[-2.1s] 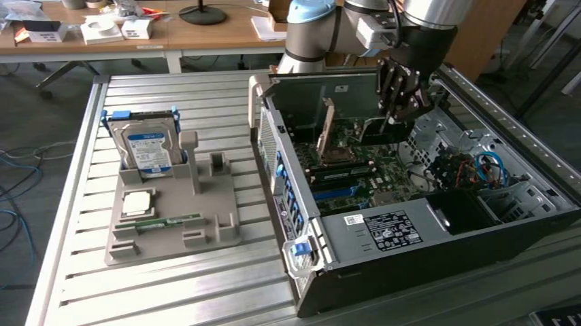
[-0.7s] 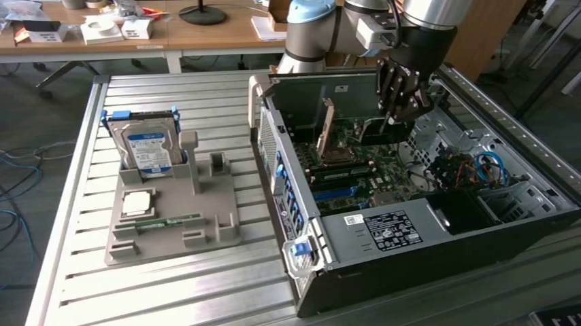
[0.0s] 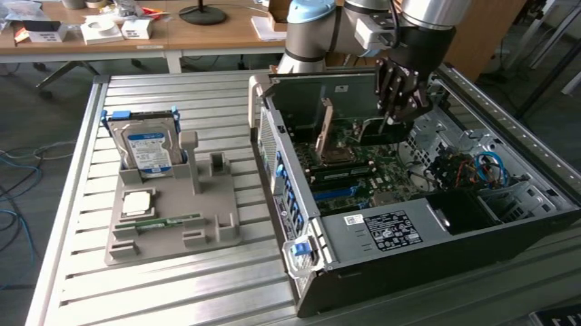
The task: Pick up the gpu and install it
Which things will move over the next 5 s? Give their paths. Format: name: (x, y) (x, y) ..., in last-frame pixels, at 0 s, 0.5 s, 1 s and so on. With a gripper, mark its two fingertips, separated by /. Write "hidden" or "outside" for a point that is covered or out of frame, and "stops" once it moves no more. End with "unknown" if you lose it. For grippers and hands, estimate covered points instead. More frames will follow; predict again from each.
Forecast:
graphics card with metal bracket: (361, 131) (360, 132) (358, 133) (358, 136) (358, 138) (358, 140) (357, 142) (357, 143) stops
gripper: (382, 123)/(386, 130) (380, 124)/(384, 130) (379, 126)/(383, 133) (377, 129)/(381, 136) (377, 130)/(381, 136) (379, 132)/(383, 139) (379, 134)/(383, 140) (379, 134)/(383, 141) (380, 136)/(384, 143) stops

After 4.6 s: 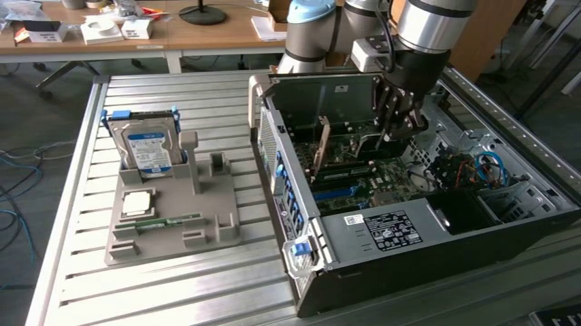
graphics card with metal bracket: (357, 147) (357, 147) (356, 148) (356, 149) (355, 151) (354, 152) (354, 153) (353, 155) stops

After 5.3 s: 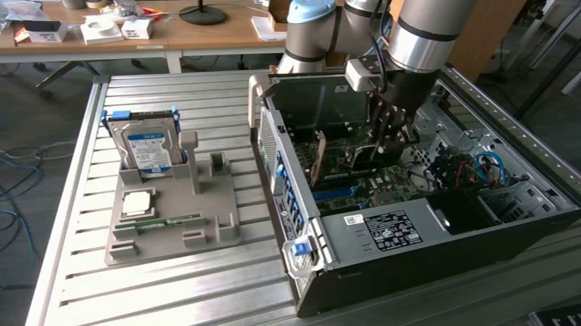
graphics card with metal bracket: (350, 159) (349, 161) (348, 163) (347, 164) (347, 164) (347, 164) (346, 165) (345, 167) stops
gripper: (374, 150)/(378, 157) (372, 152)/(376, 159) (371, 154)/(375, 160) (370, 154)/(374, 161) (369, 156)/(373, 162) (369, 156)/(373, 162) (368, 158)/(372, 164) (368, 158)/(372, 165) (367, 159)/(371, 165) (366, 161)/(370, 167) (363, 161)/(367, 168)

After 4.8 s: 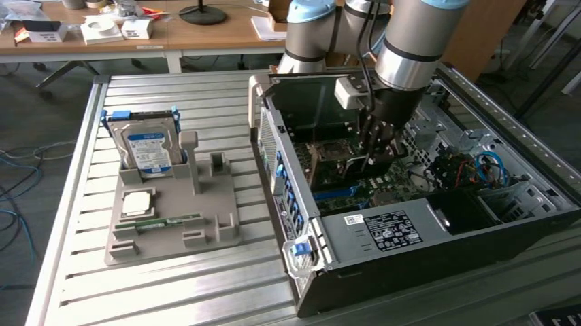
graphics card with metal bracket: (343, 169) (341, 170) (341, 172) (340, 172) (339, 173) (338, 174) (337, 175) stops
gripper: (364, 161)/(368, 168) (363, 162)/(366, 169) (362, 163)/(366, 170) (361, 165)/(365, 172) (360, 166)/(364, 173) (359, 167)/(362, 174) (358, 167)/(362, 174) stops

